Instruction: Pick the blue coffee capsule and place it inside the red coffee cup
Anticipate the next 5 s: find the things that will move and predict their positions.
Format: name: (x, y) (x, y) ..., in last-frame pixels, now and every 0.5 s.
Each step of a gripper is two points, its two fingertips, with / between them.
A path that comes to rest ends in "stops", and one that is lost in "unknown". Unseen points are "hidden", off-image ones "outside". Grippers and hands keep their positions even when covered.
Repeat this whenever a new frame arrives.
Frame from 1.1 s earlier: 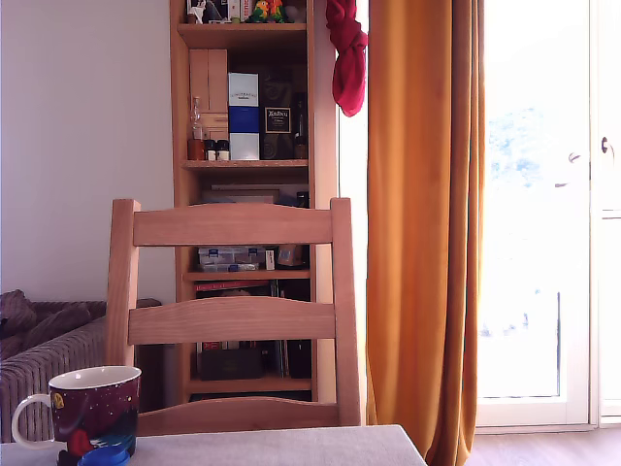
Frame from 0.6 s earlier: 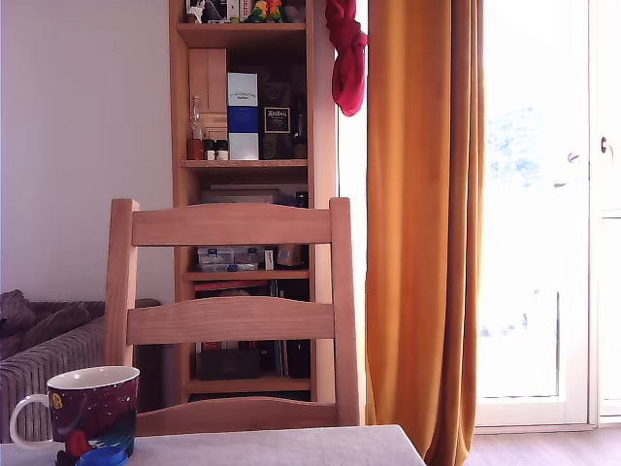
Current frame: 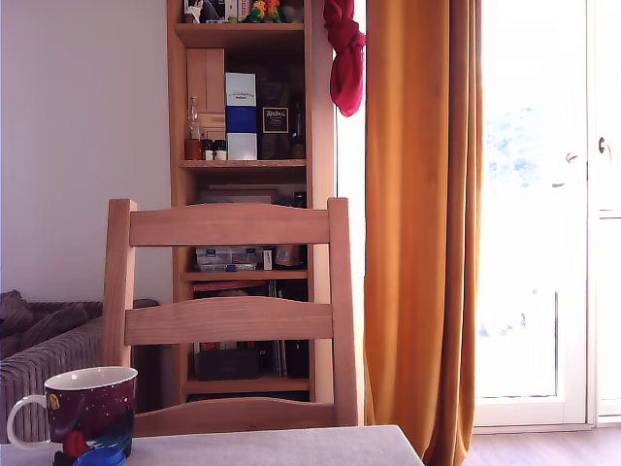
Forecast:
blue coffee capsule: (102, 462) (102, 462) (102, 462) (102, 462) (102, 462) (102, 462) (131, 430) (161, 399) (147, 356) (116, 349) (87, 360)
gripper: outside outside/(9, 292) outside/(44, 371) (59, 427)/(130, 412) (69, 464)/(142, 452) outside outside (155, 410)/(185, 401) (142, 358)/(169, 349) (116, 349)/(143, 341) (77, 358)/(106, 352)

